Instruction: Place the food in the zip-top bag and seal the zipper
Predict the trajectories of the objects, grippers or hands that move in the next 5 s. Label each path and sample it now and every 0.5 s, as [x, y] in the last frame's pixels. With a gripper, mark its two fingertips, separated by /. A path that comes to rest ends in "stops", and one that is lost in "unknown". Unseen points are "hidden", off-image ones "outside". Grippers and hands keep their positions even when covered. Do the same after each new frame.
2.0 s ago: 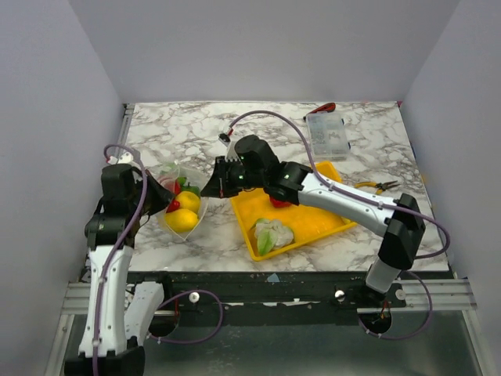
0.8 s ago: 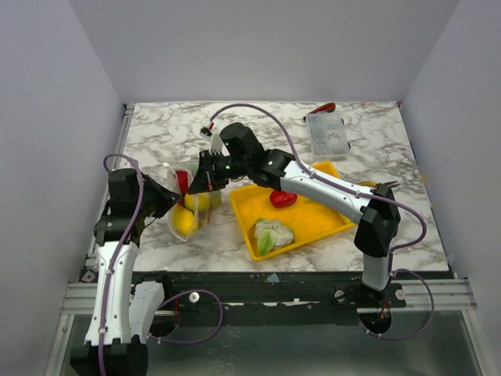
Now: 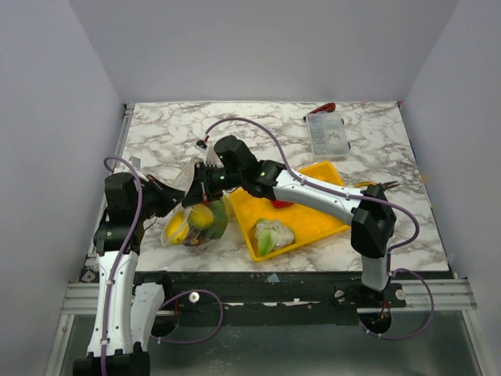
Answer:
robot's left gripper: [188, 192]/[188, 192] [176, 186]/[176, 186] [186, 204]/[186, 204] [188, 206]/[188, 206] [185, 196]/[185, 196] [187, 199]/[187, 199] [187, 199]/[187, 199] [188, 200]/[188, 200] [181, 200]/[181, 200] stops
robot's right gripper: [183, 205]/[183, 205] [195, 203]/[195, 203] [211, 205]/[211, 205] [213, 202]/[213, 202] [213, 192]/[214, 191] [199, 208]/[205, 202] [190, 234]/[200, 218] [188, 240]/[195, 225] [189, 220]/[203, 211] [181, 218]/[205, 212] [211, 210]/[226, 197]

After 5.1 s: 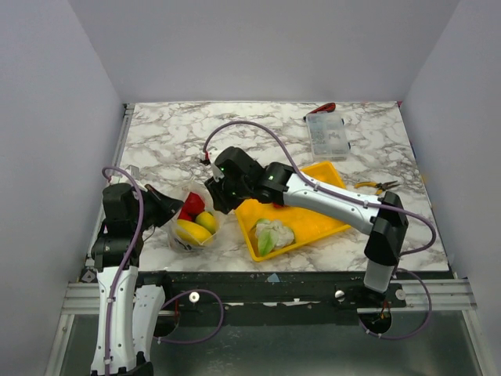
clear zip-top bag with toy food: [196, 218] [197, 215] [195, 208] [197, 211] [201, 214] [202, 214] [197, 215] [198, 216] [201, 218] [203, 215] [207, 220]
robot's left gripper: [183, 201]/[183, 201] [189, 195]/[189, 195] [191, 191]/[191, 191] [193, 198]/[193, 198] [194, 201]/[194, 201] [190, 204]/[197, 199] [176, 197]/[194, 188] [177, 183]/[192, 174] [192, 179]/[197, 177] [202, 175]/[202, 175] [211, 189]/[211, 189]
robot's right gripper: [214, 208]/[221, 202] [192, 213]/[192, 213] [197, 196]/[197, 196] [197, 198]/[197, 198] [198, 198]/[198, 198] [197, 202]/[197, 202] [194, 193]/[194, 193] [194, 206]/[195, 206] [193, 206]/[194, 206] [216, 200]/[230, 189] [223, 199]/[226, 179]

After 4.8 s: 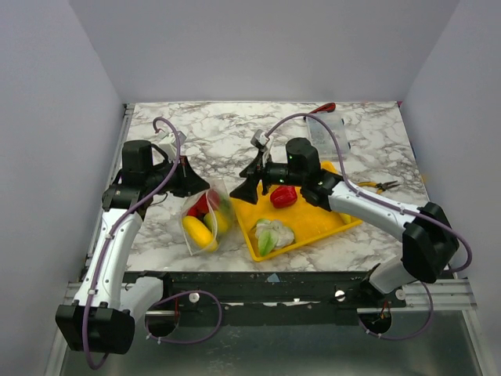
clear zip-top bag with toy food: [207, 218] [207, 224] [205, 228] [204, 210] [205, 204] [208, 211] [202, 210] [198, 210] [202, 212] stops
robot's left gripper: [209, 184]/[209, 184] [211, 192]/[211, 192] [194, 198]/[213, 200] [176, 217]/[192, 208] [182, 215]/[182, 215] [180, 213]/[180, 213] [162, 198]/[162, 198] [144, 199]/[163, 193] [201, 173]/[221, 191] [206, 186]/[220, 205] [213, 197]/[213, 197]
robot's right gripper: [230, 194]/[238, 176] [218, 200]/[218, 183] [207, 196]/[207, 196] [212, 167]/[213, 167] [217, 166]/[217, 166] [226, 180]/[226, 180] [229, 178]/[229, 177] [227, 197]/[227, 197] [216, 192]/[216, 192] [219, 193]/[219, 193] [223, 194]/[227, 188]

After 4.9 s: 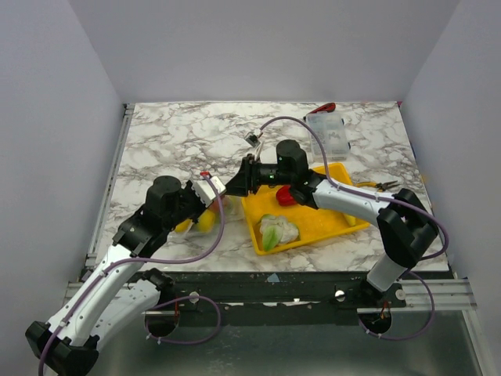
clear zip-top bag with toy food: [205, 214] [204, 217] [203, 217] [204, 219] [206, 221] [206, 220] [206, 220] [205, 221] [203, 224] stops
robot's left gripper: [213, 196]/[213, 196] [213, 202]/[213, 202] [217, 204]/[217, 204] [221, 196]/[224, 202] [224, 200]/[224, 200] [224, 200]/[224, 200] [224, 200]/[224, 200] [224, 201]/[224, 201] [222, 207]/[222, 207] stops
robot's right gripper: [221, 191]/[224, 187] [229, 205]/[229, 192] [226, 201]/[225, 198] [225, 199]/[225, 199] [231, 195]/[232, 185] [231, 197]/[231, 187] [227, 197]/[226, 193] [225, 195]/[225, 195] [221, 201]/[221, 200] [220, 207]/[220, 205] [222, 221]/[220, 208]

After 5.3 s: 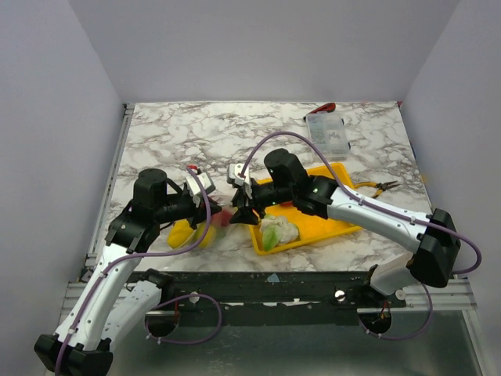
clear zip-top bag with toy food: [203, 225] [203, 225] [204, 224] [204, 224] [204, 223] [204, 224] [204, 223] [203, 220] [204, 216] [212, 213] [211, 202]
robot's left gripper: [223, 207]/[223, 207] [223, 207]/[223, 207] [223, 206]/[223, 206] [221, 200]/[225, 209] [222, 192]/[224, 197] [224, 196]/[225, 198] [224, 198]/[225, 199] [218, 198]/[219, 199] [208, 204]/[208, 205] [191, 206]/[192, 206] [177, 205]/[178, 206]
robot's right gripper: [229, 221]/[229, 207] [226, 207]/[226, 204] [224, 206]/[224, 203] [223, 205]/[223, 205] [222, 205]/[222, 205] [222, 205]/[222, 205] [222, 206]/[222, 206] [221, 199]/[221, 199] [227, 191]/[227, 191] [237, 177]/[237, 177] [244, 167]/[244, 167]

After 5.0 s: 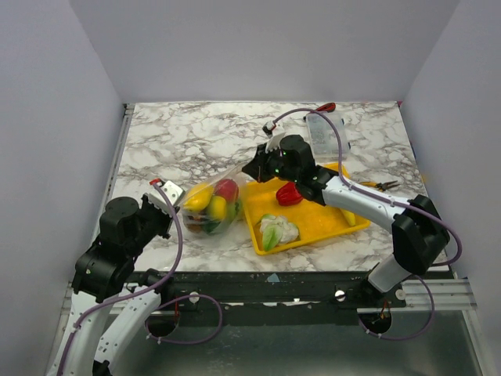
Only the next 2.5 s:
clear zip-top bag with toy food: [211, 202] [205, 193] [204, 181] [206, 174] stops
robot's left gripper: [178, 205]/[178, 205] [151, 196]/[180, 209] [159, 180]/[191, 194] [156, 179]/[188, 194] [129, 173]/[167, 185] [105, 172]/[147, 182]
robot's right gripper: [245, 167]/[245, 167] [237, 163]/[237, 163] [232, 155]/[237, 155] [241, 148]/[256, 145] [296, 145]/[325, 136] [342, 149]/[372, 144]

